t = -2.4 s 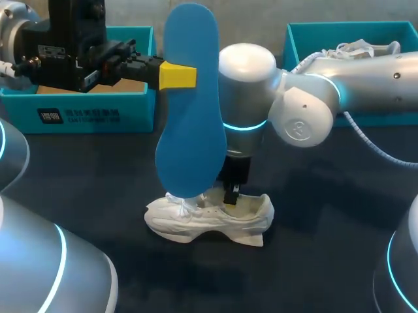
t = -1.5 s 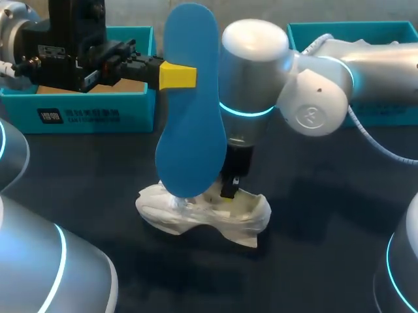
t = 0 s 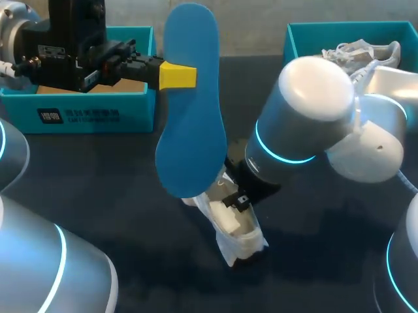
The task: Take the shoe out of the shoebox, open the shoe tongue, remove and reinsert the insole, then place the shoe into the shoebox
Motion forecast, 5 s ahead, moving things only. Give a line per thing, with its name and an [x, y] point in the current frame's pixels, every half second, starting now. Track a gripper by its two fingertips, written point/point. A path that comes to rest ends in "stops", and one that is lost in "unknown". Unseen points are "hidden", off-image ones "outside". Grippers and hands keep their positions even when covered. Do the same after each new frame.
white sneaker: [223, 213] [225, 210] [226, 206] [230, 200] stops
robot's right gripper: [240, 210]/[241, 209] [240, 212]/[241, 212] [240, 217]/[241, 217] [243, 212]/[244, 212] [243, 211]/[244, 211] [244, 212]/[245, 212] [232, 211]/[252, 214] [226, 198]/[258, 203] [240, 179]/[269, 184] [240, 162]/[268, 169] [259, 123]/[277, 138]

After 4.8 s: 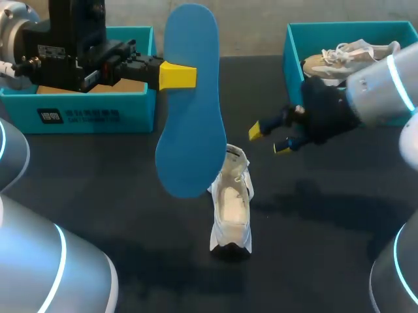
blue and black insole: [191, 104] [191, 104] [191, 104] [191, 102] [187, 88] [184, 72] [184, 66] [188, 74] [190, 83] [194, 96] [199, 114]
robot's left gripper: [196, 77]/[194, 78] [196, 77]/[195, 78] [196, 77]/[194, 78] [196, 77]/[194, 78] [189, 65]/[189, 67] [182, 49]/[181, 52] [188, 57]/[188, 61] [187, 74]/[187, 78] [196, 89]/[195, 91] [194, 103]/[193, 105] [199, 129]/[199, 131]
robot's right gripper: [251, 137]/[273, 148] [259, 110]/[274, 129] [259, 101]/[273, 121] [261, 87]/[270, 112] [266, 88]/[271, 114] stops

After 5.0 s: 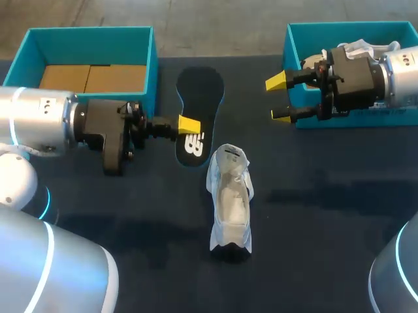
blue and black insole: [199, 114] [201, 114] [208, 110] [213, 106] [212, 107] [212, 107] [212, 107] [212, 106] [218, 107] stops
robot's left gripper: [199, 129]/[199, 131] [199, 129]/[199, 130] [212, 122]/[211, 123] [213, 119]/[213, 120] [213, 120]/[213, 121] [213, 120]/[212, 121] [213, 120]/[212, 121] [213, 119]/[213, 119] [222, 120]/[222, 121] stops
robot's right gripper: [266, 88]/[271, 114] [266, 88]/[271, 114] [266, 88]/[271, 114] [266, 88]/[271, 114] [266, 88]/[271, 114] [266, 87]/[272, 112] [246, 88]/[252, 114] [226, 86]/[234, 112] [219, 86]/[227, 111] [223, 93]/[227, 106] [224, 94]/[227, 104]

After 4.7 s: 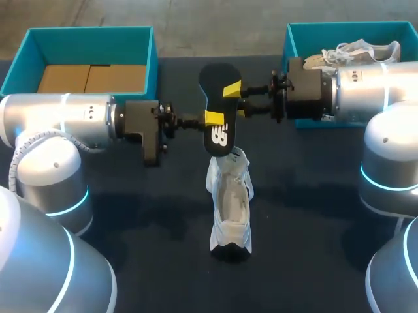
blue and black insole: [220, 108] [220, 108] [221, 106] [222, 108] [222, 114] [223, 121] stops
robot's left gripper: [223, 120]/[223, 121] [223, 120]/[223, 121] [223, 120]/[223, 121] [218, 112]/[216, 125] [194, 102]/[188, 125] [188, 93]/[171, 116] [187, 68]/[166, 97] [199, 50]/[170, 78] [209, 50]/[173, 70] [225, 47]/[186, 64] [238, 52]/[197, 61]
robot's right gripper: [224, 94]/[227, 105] [225, 96]/[226, 102] [226, 98]/[226, 99] [226, 102]/[227, 103] [227, 117]/[228, 117] stops

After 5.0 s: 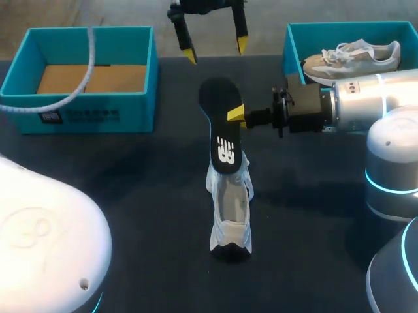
robot's left gripper: [238, 52]/[197, 61] [241, 56]/[200, 59] [245, 58]/[203, 59] [241, 54]/[200, 58] [228, 58]/[187, 67] [218, 64]/[179, 78] [208, 72]/[173, 93] [201, 72]/[172, 98] [194, 76]/[171, 103] [189, 79]/[170, 107] [191, 81]/[178, 110]

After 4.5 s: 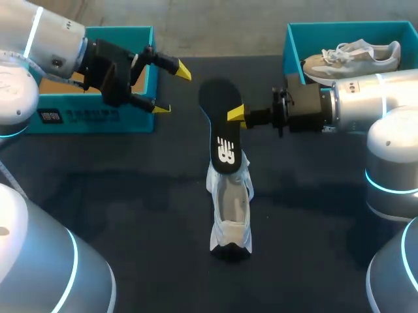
robot's left gripper: [189, 79]/[170, 107] [191, 81]/[178, 110] [188, 87]/[182, 115] [195, 87]/[192, 117] [206, 87]/[205, 118] [209, 89]/[210, 121] [219, 91]/[219, 119] [220, 100]/[221, 112] [220, 102]/[220, 110] stops

